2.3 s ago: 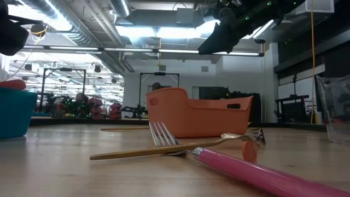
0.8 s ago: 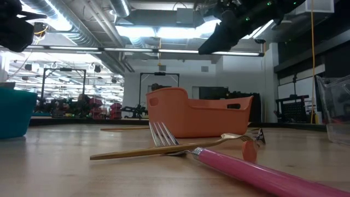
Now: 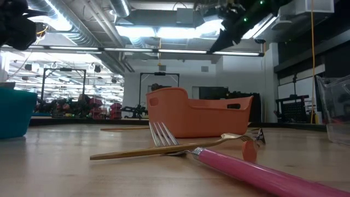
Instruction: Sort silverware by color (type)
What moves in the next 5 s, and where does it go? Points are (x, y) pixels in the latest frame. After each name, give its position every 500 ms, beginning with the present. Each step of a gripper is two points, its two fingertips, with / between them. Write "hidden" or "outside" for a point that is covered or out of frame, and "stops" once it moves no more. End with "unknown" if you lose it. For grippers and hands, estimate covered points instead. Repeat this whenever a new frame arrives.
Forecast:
gold fork: (232, 128) (232, 128) (232, 128) (232, 128) (232, 128) (233, 128) (234, 128) (234, 128) (237, 128) (241, 126) (247, 119)
robot's left gripper: outside outside outside outside/(1, 87) outside/(4, 87) (4, 90)/(9, 86) (4, 90)/(9, 86) (5, 90)/(10, 86) (28, 82)/(32, 77) (70, 70)/(75, 65) (102, 71)/(105, 67)
robot's right gripper: (211, 51)/(212, 51) (214, 77)/(215, 78) (215, 99)/(216, 100) (212, 106)/(213, 106) (213, 108)/(213, 107) (216, 123)/(216, 122) (216, 127)/(216, 126) (217, 131)/(217, 130) (217, 131)/(217, 131) (219, 124)/(219, 124) (227, 120)/(227, 120)

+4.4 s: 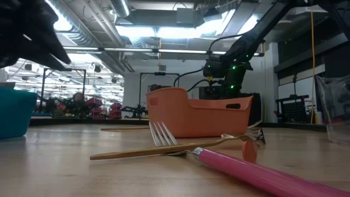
gold fork: (241, 127) (245, 120) (262, 117) (252, 103) (263, 74) (287, 39) (309, 19) (324, 38) (340, 57) hidden hidden
robot's left gripper: (66, 69)/(70, 64) (99, 71)/(103, 67) (116, 68)/(120, 66) (119, 69)/(122, 67) stops
robot's right gripper: (219, 126)/(219, 126) (225, 119)/(225, 119) (246, 122)/(246, 122) (248, 107)/(248, 107) (247, 71)/(247, 71) (258, 39)/(258, 39) (298, 16)/(298, 16) outside outside outside outside

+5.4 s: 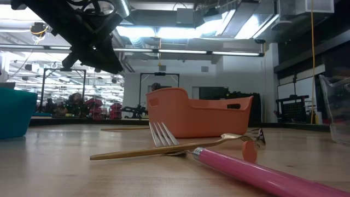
gold fork: (131, 129) (131, 129) (131, 129) (131, 129) (131, 129) (131, 129) (131, 129) (131, 129) (131, 129) (133, 126) (140, 115)
robot's left gripper: (118, 72)/(122, 69) (118, 72)/(122, 69) (119, 71)/(123, 69) (134, 66)/(136, 65) (139, 74)/(141, 73) (137, 110)/(138, 110) (131, 130)/(132, 131) (130, 132)/(131, 132) (130, 132)/(130, 133) (132, 130)/(132, 130) (139, 115)/(139, 115)
robot's right gripper: outside outside outside outside outside (320, 32)/(322, 34) (310, 46)/(312, 47) (294, 50)/(293, 51) (273, 48)/(271, 50) (252, 46)/(251, 49) (241, 41)/(239, 44)

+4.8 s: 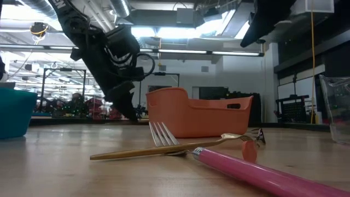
gold fork: (136, 121) (147, 105) (163, 82) (162, 76) (161, 71) (158, 69) (156, 70) (155, 71) (154, 74) stops
robot's left gripper: (136, 121)/(136, 121) (142, 104)/(143, 104) (159, 83)/(159, 82) (162, 75)/(162, 75) (158, 73)/(158, 72) (152, 71)/(152, 70) (151, 73)/(151, 72) (151, 73)/(151, 72) (149, 77)/(149, 76) stops
robot's right gripper: (244, 43)/(243, 46) (229, 30)/(227, 33) (201, 13)/(200, 16) (182, 29)/(181, 33) (181, 32)/(180, 37) (174, 41)/(174, 48) (171, 55)/(170, 62) (170, 57)/(169, 63) (170, 28)/(170, 34) (167, 51)/(166, 56) (166, 59)/(164, 59)

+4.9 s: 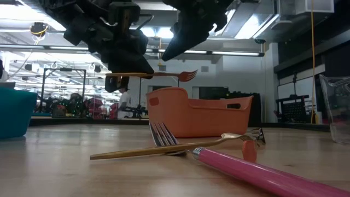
gold fork: (153, 75) (152, 75) (152, 75) (152, 75) (153, 76) (165, 79) (191, 68) (230, 25) (257, 4) (290, 19) (335, 48)
robot's left gripper: (150, 76)/(151, 75) (150, 76)/(151, 75) (150, 76)/(150, 75) (150, 77)/(151, 76) (151, 78)/(152, 76) (153, 81)/(155, 73) (160, 77)/(163, 71) (160, 78)/(163, 73) stops
robot's right gripper: (166, 58)/(164, 59) (167, 58)/(165, 58) (167, 82)/(164, 80) (164, 81)/(163, 80) (165, 81)/(164, 81) (173, 85)/(172, 85) (197, 72)/(197, 72) (237, 27)/(237, 27) outside outside outside

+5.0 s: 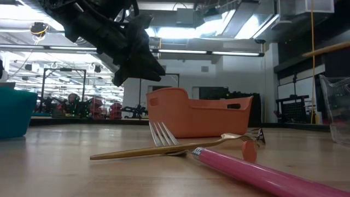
gold fork: (335, 48) (340, 57) (346, 65) (344, 80) (341, 95) (342, 110) (343, 121) stops

